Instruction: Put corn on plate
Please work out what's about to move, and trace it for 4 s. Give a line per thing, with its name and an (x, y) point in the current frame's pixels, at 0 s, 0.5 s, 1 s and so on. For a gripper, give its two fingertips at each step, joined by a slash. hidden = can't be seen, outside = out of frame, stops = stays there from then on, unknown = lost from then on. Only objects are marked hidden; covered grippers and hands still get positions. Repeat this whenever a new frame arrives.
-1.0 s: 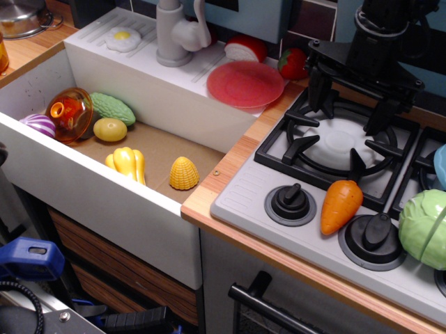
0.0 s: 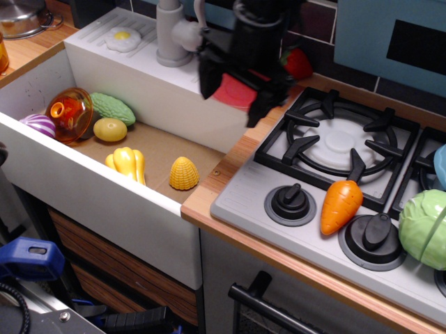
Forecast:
yellow toy corn: (184, 174) (184, 174) (184, 174) (184, 174) (184, 174) (183, 173) (181, 171) (184, 127) (212, 43)
black robot gripper: (206, 98)/(251, 127) (157, 119)/(197, 146) (148, 142)/(185, 166) (156, 153)/(192, 175) (165, 161)/(201, 182) (167, 167)/(197, 183) (168, 167)/(191, 180) (172, 119)/(195, 135) (199, 33)/(222, 52)

